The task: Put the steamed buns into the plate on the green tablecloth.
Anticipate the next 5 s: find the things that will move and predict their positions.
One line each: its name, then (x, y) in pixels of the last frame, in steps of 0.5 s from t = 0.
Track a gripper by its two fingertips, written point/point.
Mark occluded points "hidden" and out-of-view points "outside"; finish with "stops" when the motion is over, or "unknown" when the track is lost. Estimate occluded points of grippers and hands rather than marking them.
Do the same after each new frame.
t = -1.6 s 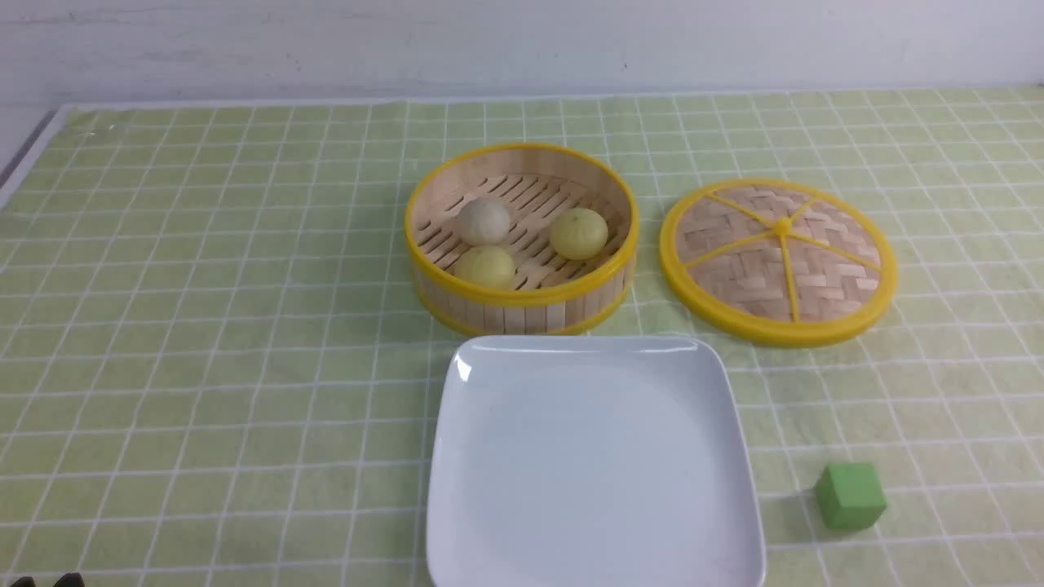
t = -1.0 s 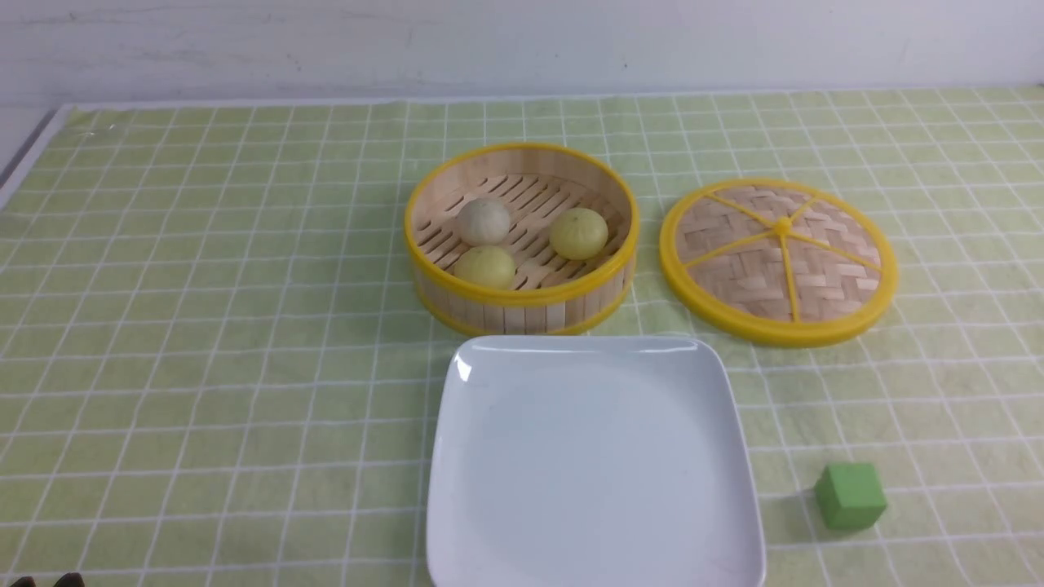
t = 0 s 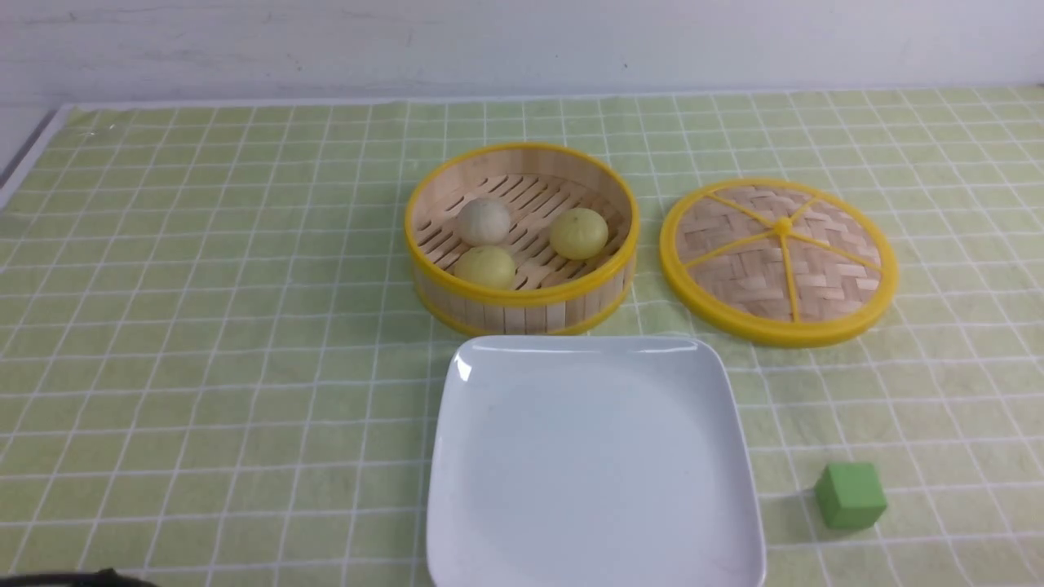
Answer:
yellow steamed bun: (577, 233) (577, 233) (577, 233) (577, 233) (577, 233) (599, 209) (621, 308) (643, 407) (657, 465) stops
robot's left gripper: outside (121, 562)/(118, 535) outside (186, 578)/(189, 576) (177, 573)/(198, 566) (174, 566)/(198, 558) (174, 563)/(198, 554) (172, 557)/(198, 548) (166, 540)/(194, 530) (235, 404)/(235, 404) (442, 251)/(463, 248)
robot's right gripper: outside outside (1003, 536)/(1005, 536) (655, 341)/(668, 336) (557, 232)/(589, 217) (605, 186)/(608, 184) (737, 225)/(742, 223) (633, 447)/(678, 427) (772, 376)/(788, 364) (992, 538)/(992, 538) outside

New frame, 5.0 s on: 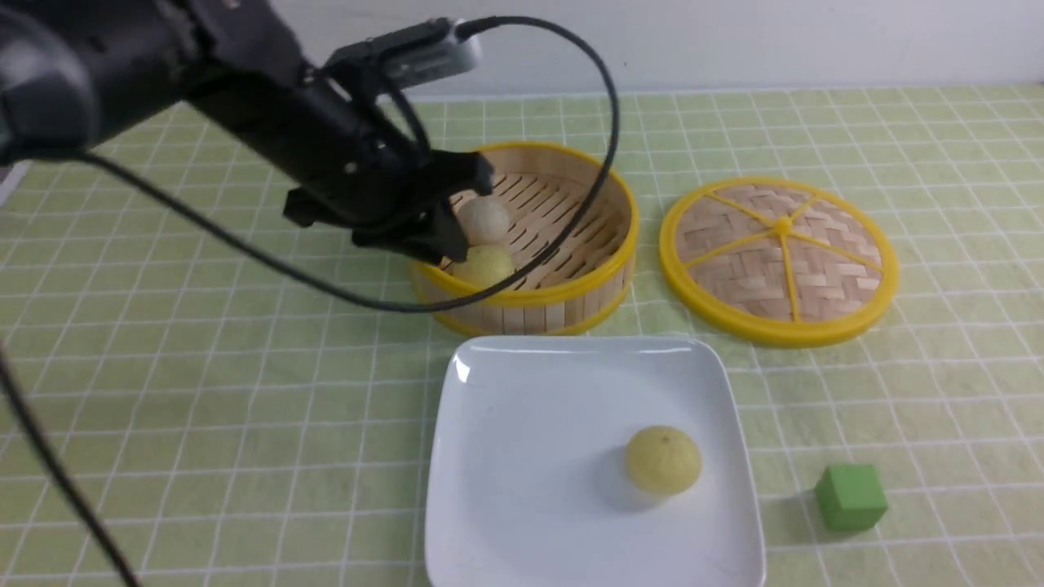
yellow steamed bun: (485, 271) (462, 235) (439, 200) (416, 165) (500, 396) (538, 456) stops
white steamed bun: (483, 222) (482, 223) (482, 224) (481, 225) hidden hidden (481, 225) (481, 225) (478, 225) (468, 199) (470, 161)
robot's left gripper: (442, 251)/(463, 248) (462, 252)/(503, 255) (475, 260)/(477, 260) (412, 154)/(414, 154) (525, 399)/(527, 399) (521, 353)/(572, 369) (437, 164)/(437, 164) (461, 195)/(495, 190) (452, 205)/(494, 202) (470, 219)/(485, 218) (455, 140)/(458, 140)

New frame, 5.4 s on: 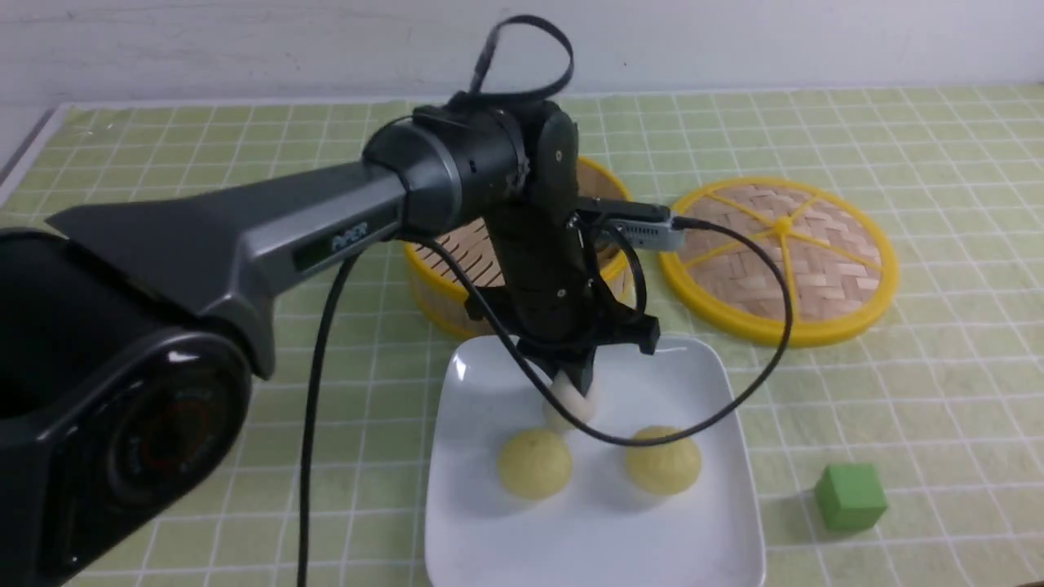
white steamed bun: (568, 400) (592, 390) (597, 409) stops
robot's left gripper: (573, 381)/(582, 383) (565, 328)/(632, 343) (572, 300)/(615, 310) (586, 300)/(587, 300) (576, 286)/(577, 286) (506, 133)/(506, 134) (396, 100)/(396, 100) (110, 260)/(112, 261) outside (110, 419)/(113, 420) (155, 466)/(160, 466)

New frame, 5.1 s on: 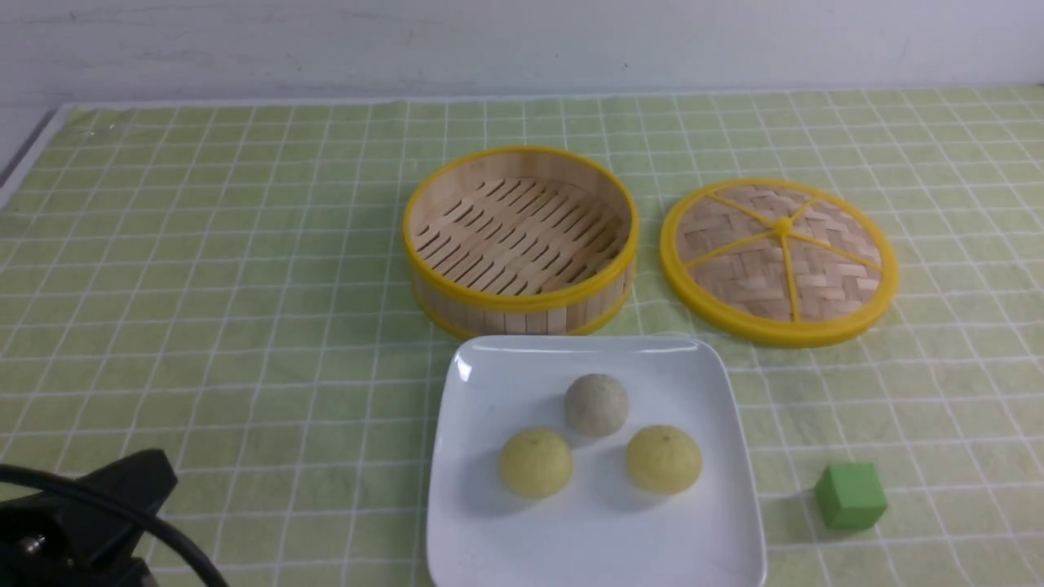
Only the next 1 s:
robot's left gripper: (154, 467)/(159, 467) (70, 513)/(77, 514) outside

